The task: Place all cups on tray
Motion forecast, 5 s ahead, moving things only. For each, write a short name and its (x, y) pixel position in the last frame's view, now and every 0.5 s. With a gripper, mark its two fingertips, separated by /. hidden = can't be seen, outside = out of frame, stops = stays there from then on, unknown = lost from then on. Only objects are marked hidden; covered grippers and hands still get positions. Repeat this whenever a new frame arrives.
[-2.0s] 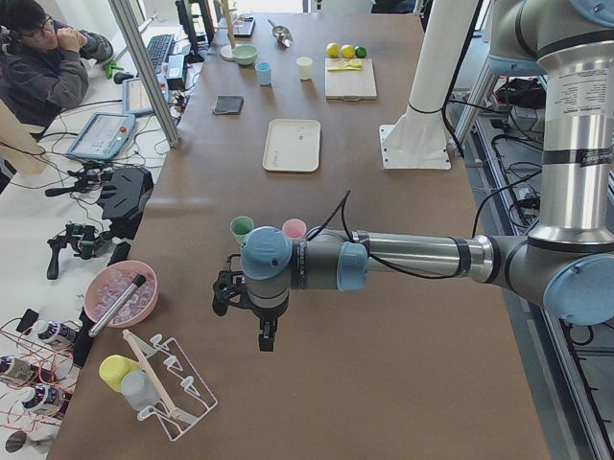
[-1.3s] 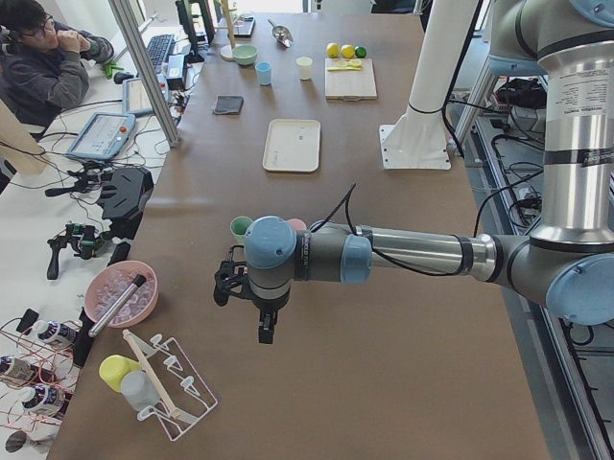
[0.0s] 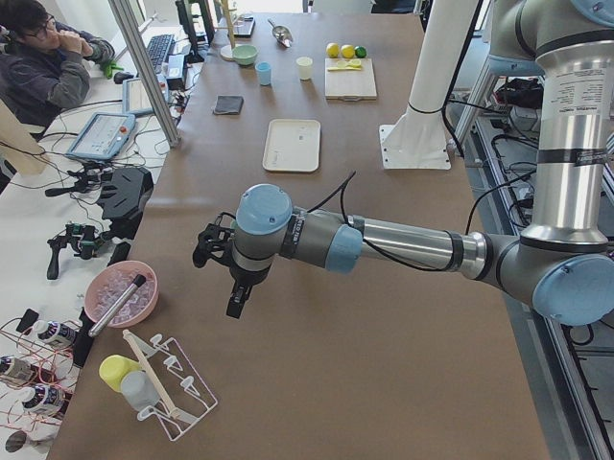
robot's left gripper: (228, 307)/(243, 274) (214, 284)/(234, 256) (218, 265)/(234, 238) (224, 246)/(235, 222) (231, 248)/(240, 226) (238, 250)/(246, 233) (244, 236)/(245, 236) (248, 202)/(248, 201) (269, 168)/(269, 168) (280, 157)/(280, 156) (279, 156)/(279, 155)
robot's right gripper: (305, 4)/outside (289, 8)/(286, 0) (279, 27)/(278, 20) (277, 39)/(276, 31) (277, 40)/(276, 32) (277, 40)/(276, 32) (277, 40)/(276, 32) (278, 41)/(277, 32) (276, 47)/(276, 38) (272, 50)/(271, 40) (266, 53)/(266, 43)

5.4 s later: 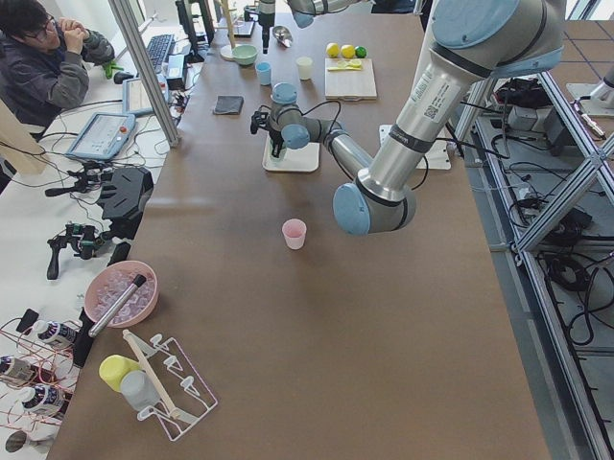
blue cup: (264, 74) (264, 74) (264, 74) (264, 79) (264, 86) (264, 93) (270, 104) (276, 115) (279, 120) stops
robot's left gripper: (276, 157)/(276, 155) (269, 157)/(274, 140) (259, 158)/(266, 139) (254, 160)/(262, 142) (247, 168)/(255, 149) (242, 179)/(252, 160) (238, 184)/(249, 164) (237, 185)/(248, 165) (249, 198)/(259, 177) (268, 240)/(278, 218) (280, 255)/(290, 234)
robot's right gripper: (265, 54)/(265, 44) (262, 56)/(262, 47) (263, 67)/(263, 58) (264, 73)/(265, 66) (262, 73)/(262, 72) (266, 88)/(266, 88) (278, 112)/(279, 111) (282, 118)/(285, 113) (280, 97)/(285, 88) (272, 72)/(275, 61) (273, 54)/(274, 44)

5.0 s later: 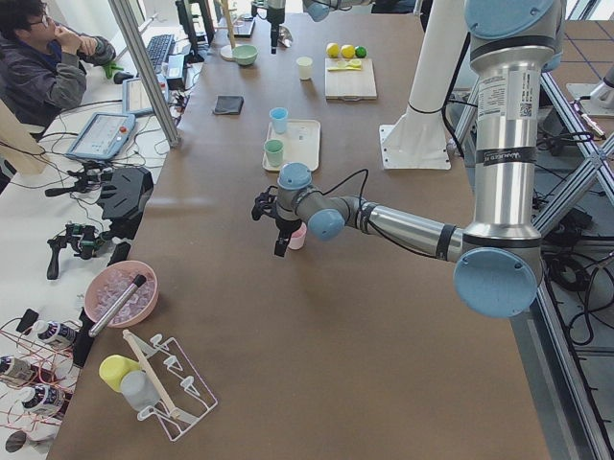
pink cup: (295, 234) (295, 234) (296, 225) (292, 194) (294, 168) (301, 149) stops
robot's left gripper: (280, 255)/(290, 234) (288, 256)/(296, 237) (293, 238)/(294, 236) (288, 188)/(288, 188) (294, 159)/(294, 159) (300, 156)/(300, 155) (298, 153)/(300, 146) (279, 145)/(284, 127) stops
robot's right gripper: (273, 54)/(274, 44) (275, 52)/(275, 42) (277, 50)/(276, 39) (285, 47)/(284, 38) (291, 40)/(291, 31) (294, 39)/(294, 30) (295, 39)/(295, 31) (297, 44)/(296, 35) (300, 55)/(300, 45) (301, 65)/(301, 55) (302, 68)/(302, 65)

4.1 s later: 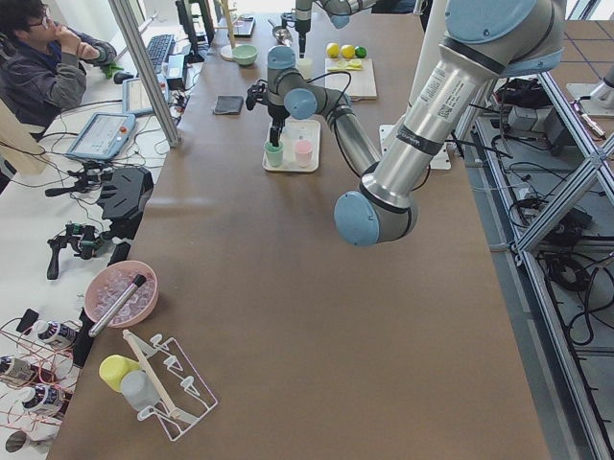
pale yellow cup: (304, 68) (302, 70) (301, 73) (300, 78) (304, 101) (308, 121) hidden hidden hidden (308, 122) (308, 122)
robot's left gripper: (275, 147)/(282, 128) (275, 147)/(282, 129) (276, 147)/(282, 129) (276, 147)/(282, 129) (276, 148)/(282, 130) (276, 149)/(282, 131) (277, 149)/(283, 131) (272, 162)/(280, 143) (253, 205)/(265, 185) (239, 277)/(254, 250) (254, 337)/(262, 301)
robot's right gripper: (301, 58)/(301, 48) (301, 67)/(302, 59) (302, 67)/(302, 65) (298, 75)/(298, 74) (301, 100)/(301, 99) (308, 111)/(308, 111) (301, 108)/(306, 102) (289, 78)/(293, 68) (290, 42)/(290, 31) (297, 13)/(295, 3) (308, 8)/outside

